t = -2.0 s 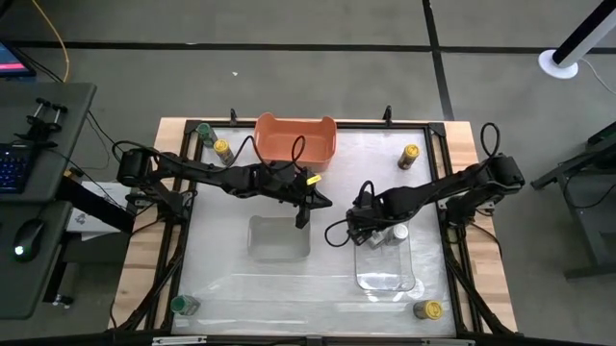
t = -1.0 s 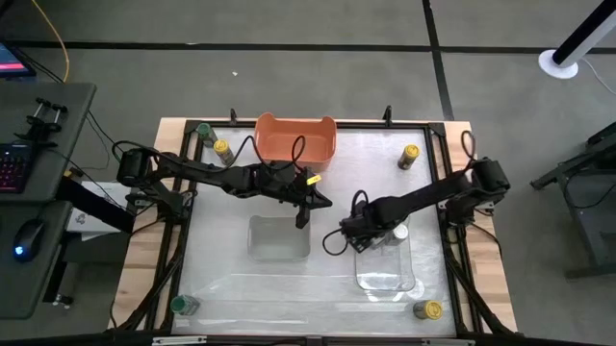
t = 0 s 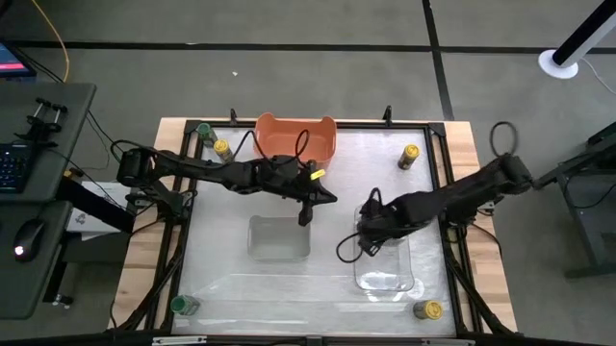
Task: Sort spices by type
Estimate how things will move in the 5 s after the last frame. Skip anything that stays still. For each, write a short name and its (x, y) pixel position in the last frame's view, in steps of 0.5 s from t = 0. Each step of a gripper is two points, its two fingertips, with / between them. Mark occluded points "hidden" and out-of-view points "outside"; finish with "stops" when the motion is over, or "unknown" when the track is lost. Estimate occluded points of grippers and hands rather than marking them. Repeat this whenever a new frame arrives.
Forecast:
white-capped spice jar: (368, 221) (359, 216) (351, 211) (346, 213) (343, 218) (342, 211) (344, 207) (363, 226) (365, 228) (359, 227) (355, 231)
robot's left gripper: (337, 198)/(337, 199) (343, 185)/(342, 201) (342, 194)/(340, 214) (342, 192)/(340, 212) (341, 204)/(336, 223) (341, 204)/(339, 215) (341, 196)/(340, 206) (375, 220)/(374, 232) (369, 217)/(367, 228) (362, 216)/(361, 227) (360, 224)/(359, 238)
robot's right gripper: (371, 234)/(379, 225) (357, 221)/(363, 210) (349, 220)/(354, 208) (345, 226)/(349, 213) (342, 227)/(344, 214) (341, 225)/(343, 211) (367, 220)/(378, 200) (406, 216)/(423, 205) (430, 232)/(431, 232) (423, 246)/(423, 246) (422, 246)/(422, 246)

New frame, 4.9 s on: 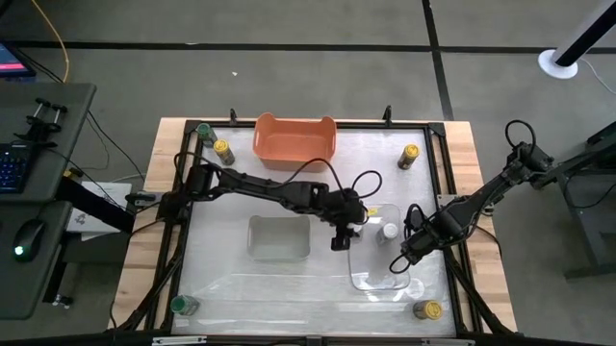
white-capped spice jar: (386, 234) (386, 234) (386, 234) (386, 234) (386, 234) (386, 234) (385, 233) (379, 232) (371, 232) stops
robot's left gripper: (359, 223)/(359, 235) (360, 224)/(359, 241) (346, 183)/(347, 198) (323, 207)/(323, 208) (331, 218)/(331, 218) (336, 227)/(336, 227) (337, 227)/(337, 227) (337, 226)/(337, 226) (338, 234)/(338, 234) (341, 235)/(341, 235) (339, 215)/(339, 215)
robot's right gripper: (422, 246)/(423, 246) (422, 246)/(422, 246) (425, 242)/(425, 242) (414, 234)/(414, 234) (403, 233)/(403, 233) (402, 231)/(402, 231) (397, 234)/(397, 234) (387, 232)/(387, 232) (379, 230)/(379, 230) (377, 230)/(377, 230) (383, 229)/(383, 229)

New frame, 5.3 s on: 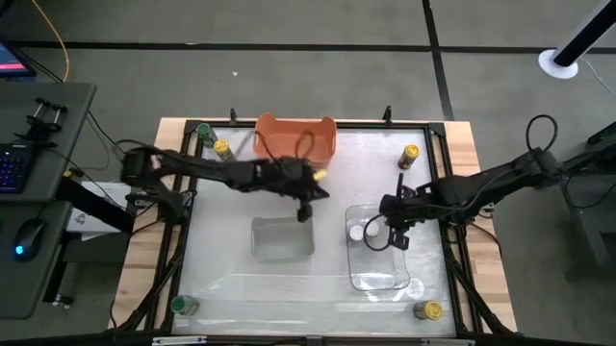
robot's left gripper: (328, 194)/(328, 194) (261, 165)/(262, 166) (227, 138)/(242, 143) (209, 137)/(228, 138) (213, 143)/(231, 144) (212, 151)/(230, 151) (218, 149)/(229, 149) (238, 99)/(248, 103) (277, 127)/(281, 137) (274, 131)/(277, 141) (272, 127)/(278, 142)
robot's right gripper: (385, 224)/(385, 224) (376, 208)/(376, 208) (375, 202)/(375, 202) (375, 198)/(375, 198) stops

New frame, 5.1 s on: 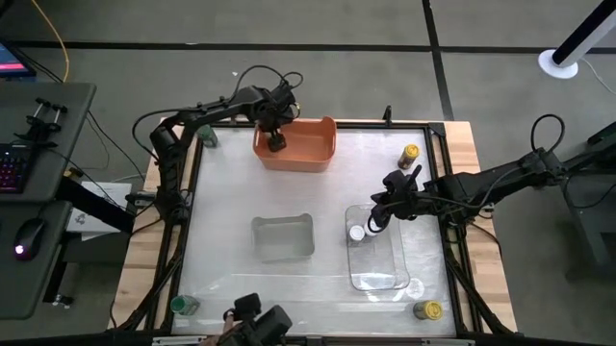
robot's left gripper: (272, 125)/(277, 141) (280, 103)/(290, 115) (288, 144)/(288, 145) (299, 133)/(299, 133) (272, 98)/(272, 99) (251, 91)/(255, 96) stops
robot's right gripper: (371, 197)/(371, 197) (377, 167)/(377, 167) (414, 149)/(414, 149) (425, 139)/(425, 139) (410, 140)/(412, 140) (404, 143)/(423, 145) (400, 151)/(419, 151) (402, 154)/(417, 153) (385, 110)/(397, 109) (316, 111)/(325, 104) (315, 141)/(322, 131)

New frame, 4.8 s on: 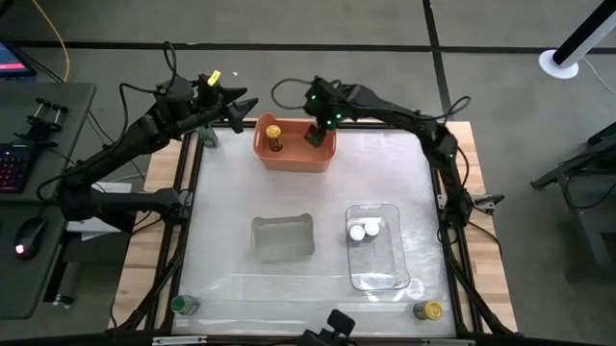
robot's left gripper: (247, 89)/(257, 98) (247, 89)/(257, 98) (247, 89)/(257, 99) (247, 91)/(257, 100) (247, 93)/(257, 102) (249, 95)/(258, 105) (251, 97)/(260, 107) (283, 125)/(284, 134) (305, 183)/(306, 196) (303, 185)/(303, 200) (303, 186)/(303, 201)
robot's right gripper: (312, 133)/(319, 124) (315, 142)/(321, 132) (317, 145)/(322, 130) (317, 145)/(322, 130) (324, 133)/(332, 120) (342, 154)/(349, 139) (392, 195)/(406, 186) (399, 241)/(407, 225) (420, 290)/(422, 270) (431, 326)/(433, 304) (430, 318)/(434, 297)

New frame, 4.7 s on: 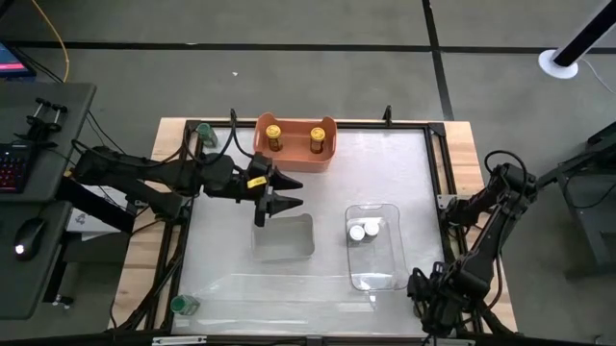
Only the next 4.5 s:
yellow-capped spice jar: (428, 309) (428, 309) (428, 309) (428, 309) hidden hidden hidden hidden (312, 148) (316, 150)
robot's left gripper: (303, 186)/(303, 201) (303, 186)/(303, 201) (303, 186)/(303, 201) (303, 186)/(303, 202) (303, 187)/(303, 202) (297, 178)/(297, 193) (258, 152)/(263, 166) (265, 179)/(269, 192) (264, 141)/(274, 149) (277, 136)/(286, 143)
robot's right gripper: (430, 317)/(434, 296) (428, 321)/(432, 300) (430, 323)/(430, 301) (431, 320)/(432, 298) (430, 322)/(431, 300) (431, 324)/(432, 308) (381, 298)/(383, 281) (317, 159)/(327, 149) (315, 151)/(322, 142) (318, 152)/(327, 144)

